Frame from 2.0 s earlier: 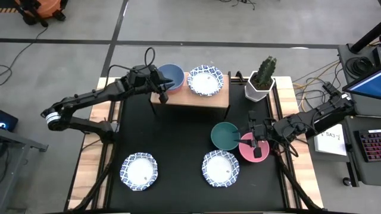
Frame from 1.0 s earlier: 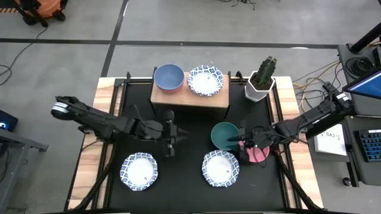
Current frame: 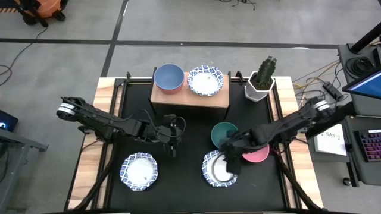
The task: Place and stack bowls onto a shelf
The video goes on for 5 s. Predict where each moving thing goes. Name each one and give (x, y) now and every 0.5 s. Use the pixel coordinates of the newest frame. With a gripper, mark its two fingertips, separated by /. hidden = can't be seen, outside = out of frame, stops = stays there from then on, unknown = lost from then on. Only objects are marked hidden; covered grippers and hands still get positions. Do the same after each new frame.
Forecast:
blue patterned plate: (220, 169) (220, 169) (220, 169) (218, 172) (218, 167) (206, 147) (204, 106) (205, 79) stops
left gripper: (183, 136)/(182, 141) (172, 128)/(172, 133) (169, 126)/(169, 130) stops
right gripper: (220, 155)/(218, 147) (211, 161)/(208, 153) (210, 161)/(207, 156) (209, 161)/(208, 159) (211, 156)/(210, 154) (211, 133)/(210, 130) (218, 95)/(218, 93) (221, 72)/(223, 70) (219, 68)/(220, 67) (217, 68)/(218, 67) (211, 69)/(212, 67)

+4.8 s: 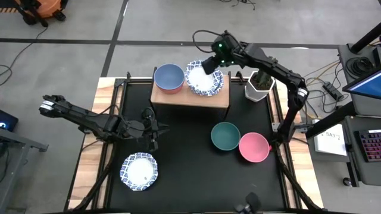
left gripper: (170, 125)/(170, 130) (170, 125)/(170, 130) (170, 125)/(170, 130) (170, 125)/(170, 130) (170, 125)/(170, 130) (178, 127)/(178, 132) (192, 134)/(191, 140) (206, 141)/(204, 149) (217, 141)/(214, 150) (217, 141)/(215, 147) (217, 142)/(215, 145)
right gripper: (217, 70)/(218, 68) (202, 68)/(202, 65) (202, 68)/(202, 64) (199, 73)/(197, 66) (195, 80)/(193, 73) (203, 124)/(202, 118) (219, 140)/(218, 136) (231, 136)/(231, 132) (242, 136)/(242, 133) stops

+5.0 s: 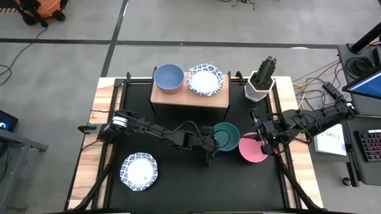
teal bowl: (225, 137) (217, 133) (201, 121) (169, 77) (167, 72) (168, 74) stops
left gripper: (217, 142)/(215, 145) (211, 140)/(210, 142) (195, 129)/(194, 131) (166, 87)/(165, 88) (166, 81)/(165, 83) (167, 81)/(166, 84) (169, 81)/(167, 84) (170, 80)/(167, 85) (169, 77)/(167, 82) (167, 72)/(167, 76) (166, 73)/(168, 76)

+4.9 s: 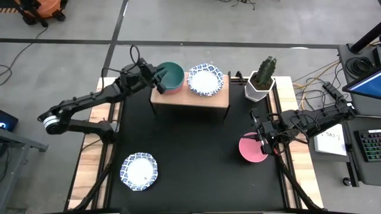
pink bowl: (254, 147) (254, 147) (254, 147) (254, 147) (254, 147) (254, 147) (253, 149) (245, 151) (222, 138) (201, 119) (192, 79)
left gripper: (165, 68)/(167, 71) (172, 93)/(173, 97) (179, 118)/(179, 123) (186, 143)/(185, 149) (183, 141)/(182, 147) (183, 140)/(182, 146) (183, 141)/(182, 146) (183, 141)/(182, 147) (180, 141)/(178, 147) (177, 141)/(176, 147) (176, 136)/(175, 141)
right gripper: (243, 137)/(243, 136) (240, 134)/(240, 132) (238, 131)/(238, 128) (235, 128)/(235, 124) (239, 133)/(238, 127) (242, 140)/(239, 134) (245, 142)/(242, 139) (239, 141)/(238, 139) (224, 127)/(224, 125) (212, 108)/(213, 105) (206, 73)/(208, 71)

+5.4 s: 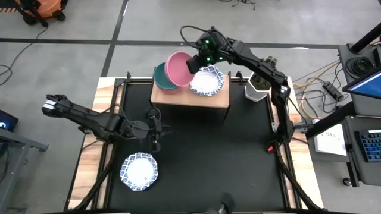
pink bowl: (180, 69) (174, 71) (172, 72) stops
left gripper: (171, 127)/(171, 132) (170, 125)/(170, 130) (170, 125)/(170, 130) (170, 125)/(170, 130) (169, 117)/(169, 122) (168, 96)/(166, 100) (167, 75)/(164, 79) (167, 69)/(164, 72) (167, 70)/(164, 73) (170, 80)/(167, 83) (164, 121)/(160, 125)
right gripper: (194, 66)/(196, 64) (188, 68)/(190, 66) (186, 69)/(188, 67) (185, 69)/(189, 66) (189, 77)/(193, 73) (199, 99)/(202, 96) (210, 121)/(210, 118) (214, 130)/(214, 127) stops

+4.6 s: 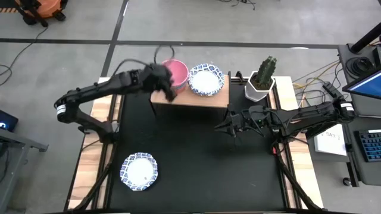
blue patterned plate: (139, 171) (139, 171) (139, 171) (139, 171) (139, 172) (160, 162) (191, 140) (203, 98) (205, 76) stops
left gripper: (171, 83)/(168, 86) (162, 130)/(158, 134) (154, 178)/(148, 183) (147, 180)/(150, 188) (147, 181)/(148, 185) (160, 172)/(161, 174) (180, 151)/(182, 153) (195, 112)/(196, 114) (198, 89)/(199, 92) (200, 86)/(202, 89) (200, 85)/(202, 89)
right gripper: (214, 130)/(214, 127) (214, 129)/(214, 126) (213, 128)/(213, 124) (213, 127)/(213, 124) (213, 127)/(213, 124) (219, 131)/(218, 128) (231, 137)/(229, 133) (246, 141)/(244, 136) stops

